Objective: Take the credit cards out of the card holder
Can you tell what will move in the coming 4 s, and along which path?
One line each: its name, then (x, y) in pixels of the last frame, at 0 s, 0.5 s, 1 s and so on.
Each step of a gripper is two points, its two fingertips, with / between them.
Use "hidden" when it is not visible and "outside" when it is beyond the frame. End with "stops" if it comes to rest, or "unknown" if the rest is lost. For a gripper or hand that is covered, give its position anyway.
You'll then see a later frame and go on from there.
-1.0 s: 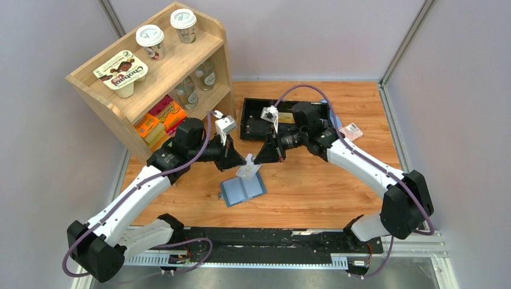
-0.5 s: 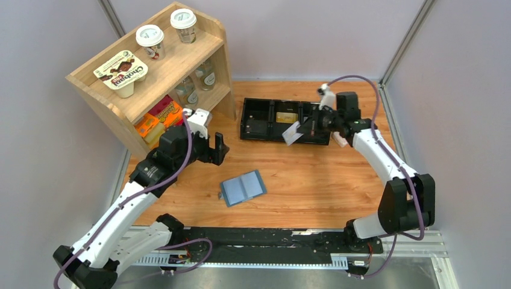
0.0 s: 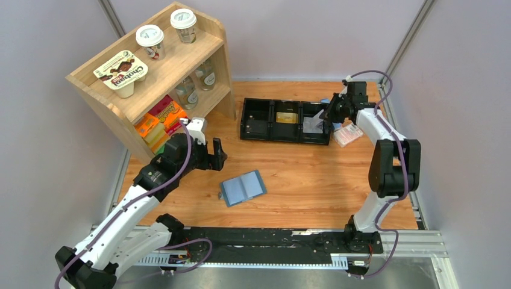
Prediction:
blue card holder: (243, 188) (243, 188) (243, 188) (243, 188) (244, 188) (246, 188) (250, 187) (262, 182) (267, 177)
robot's left gripper: (204, 152)/(225, 155) (215, 165)/(234, 168) (219, 173)/(236, 175) (222, 183)/(232, 184) (224, 191)/(230, 192) (229, 190)/(232, 190) (232, 187)/(235, 187) (220, 179)/(231, 179) (195, 143)/(213, 145)
robot's right gripper: (321, 117)/(321, 117) (318, 115)/(328, 120) (290, 125)/(304, 126) (255, 173)/(264, 171) (251, 180)/(259, 180) (246, 180)/(251, 180) (239, 186)/(245, 185) (248, 179)/(264, 178) (299, 130)/(322, 133)

